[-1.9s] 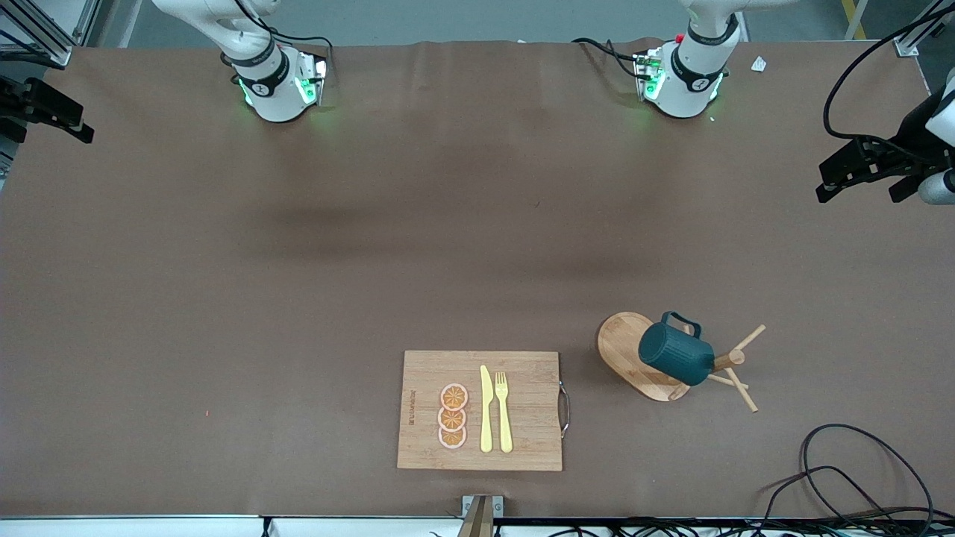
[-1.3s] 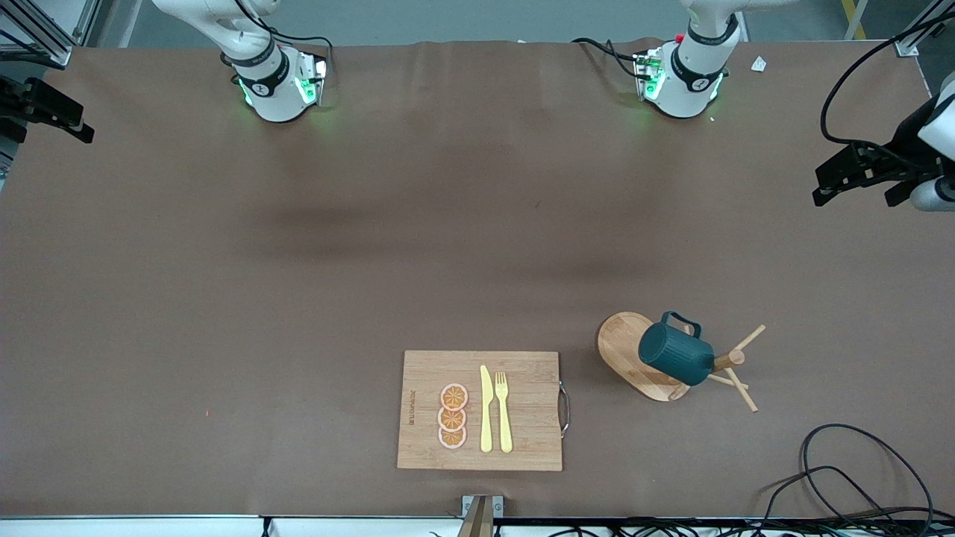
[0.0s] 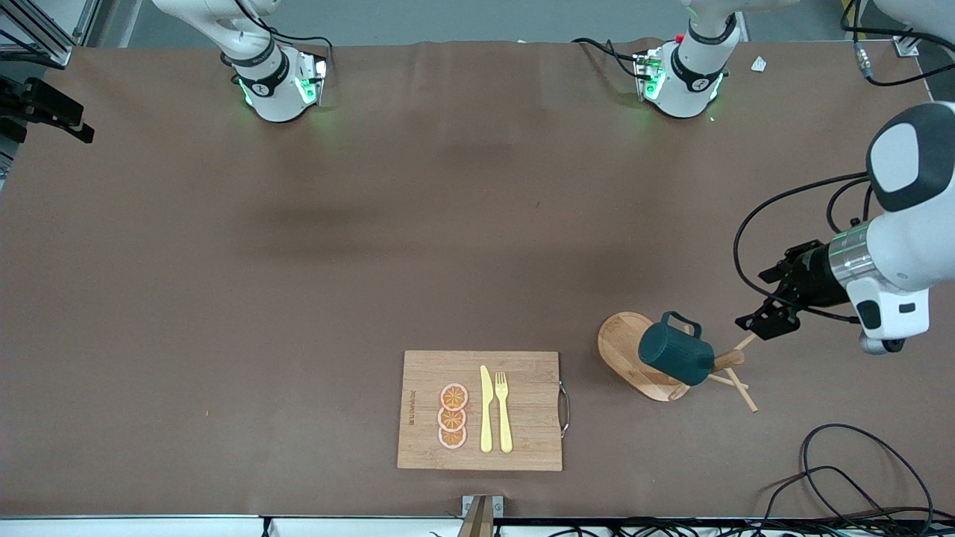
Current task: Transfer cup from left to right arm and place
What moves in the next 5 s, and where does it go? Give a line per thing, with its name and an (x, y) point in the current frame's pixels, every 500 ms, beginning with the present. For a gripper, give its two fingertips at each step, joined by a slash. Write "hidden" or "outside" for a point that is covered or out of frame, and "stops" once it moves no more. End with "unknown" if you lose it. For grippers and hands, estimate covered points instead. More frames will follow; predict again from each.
dark teal cup: (676, 351) (676, 351) (676, 351) (672, 353) (658, 351) (637, 344) (557, 305) (468, 261) (414, 251) (398, 258) (402, 259)
robot's left gripper: (741, 322)/(763, 279) (715, 362)/(728, 318) (686, 378)/(699, 335) (670, 383)/(683, 342) (655, 380)/(669, 343) (638, 376)/(650, 337) (541, 321)/(563, 287) (441, 260)/(479, 242) (382, 251)/(422, 251) (379, 261)/(413, 268) (388, 264)/(419, 270)
robot's right gripper: (27, 137)/(91, 137) (27, 137)/(91, 137) (27, 137)/(91, 137) (27, 137)/(91, 137) (27, 137)/(90, 137) (27, 137)/(90, 137) (27, 137)/(90, 137) (26, 137)/(89, 137) (20, 135)/(84, 136) (20, 144)/(82, 146) (52, 198)/(106, 203)

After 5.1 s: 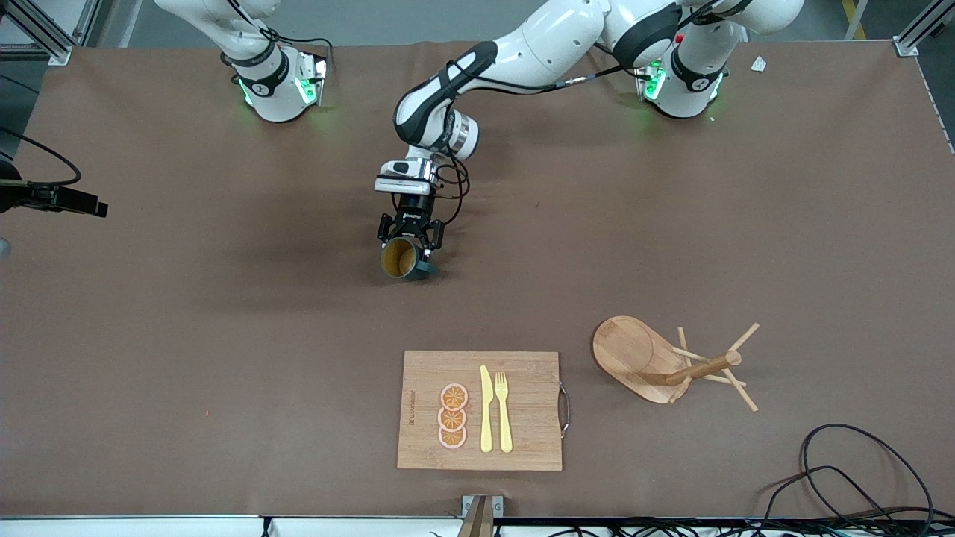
dark teal cup: (403, 258) (406, 252) stops
robot's left gripper: (388, 261)/(420, 267) (390, 254)/(422, 259) (394, 246)/(430, 248) (404, 233)/(442, 228) (411, 226)/(453, 214) (463, 236)/(516, 230) (612, 268)/(672, 270) (747, 261)/(813, 261) (767, 242)/(836, 239) (774, 237)/(839, 233) (770, 233)/(835, 230)
robot's right gripper: (50, 205)/(104, 210) (49, 214)/(101, 222) (99, 219)/(142, 239) (173, 228)/(209, 257) (229, 237)/(260, 269) (282, 239)/(306, 273) (337, 226)/(350, 264) (376, 208)/(371, 249) (409, 206)/(397, 243) (418, 211)/(406, 245) (419, 228)/(414, 241)

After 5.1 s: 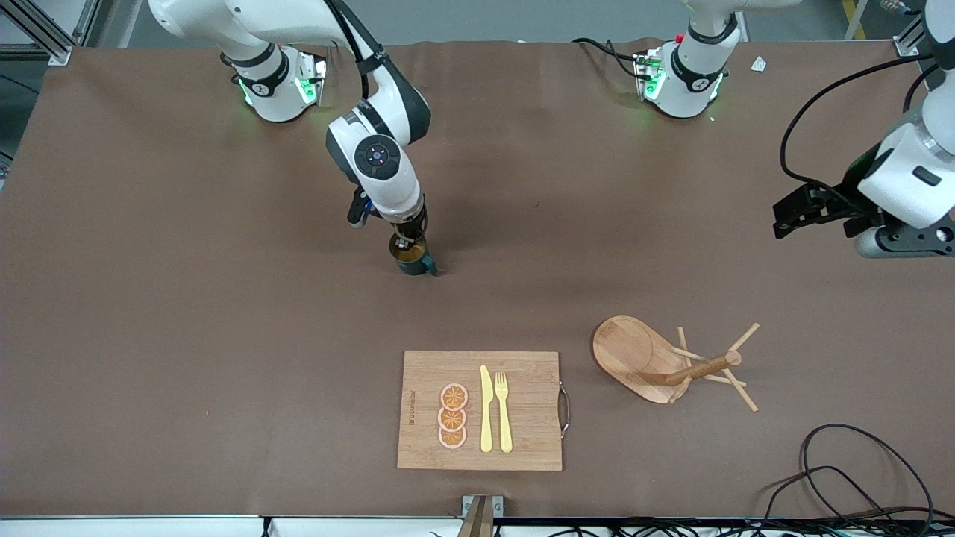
dark teal cup: (412, 252) (410, 252) (380, 255) (334, 255) (283, 259) (247, 274) (228, 279) (213, 284) stops
robot's left gripper: (778, 233)/(843, 232) (790, 229)/(856, 229) (799, 224)/(865, 224) stops
robot's right gripper: (418, 231)/(416, 237) (409, 233)/(409, 235) (366, 240)/(368, 241) (314, 251)/(317, 252) (258, 268)/(260, 266) (227, 290)/(228, 287) (216, 295)/(216, 292) (196, 299)/(196, 297) (202, 299)/(202, 297) (201, 308)/(202, 289) (178, 309)/(187, 269)

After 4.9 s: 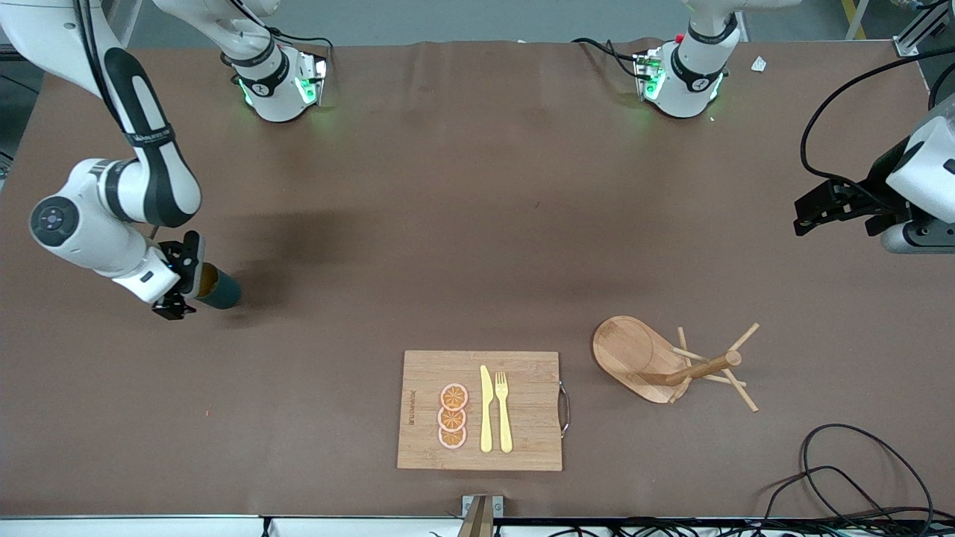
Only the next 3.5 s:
robot's right gripper: (190, 310)/(195, 272) (159, 299)/(183, 260) (134, 283)/(174, 251) (106, 253)/(156, 237) (83, 227)/(136, 231) (38, 203)/(95, 208) (46, 213)/(102, 219) (50, 215)/(105, 220)

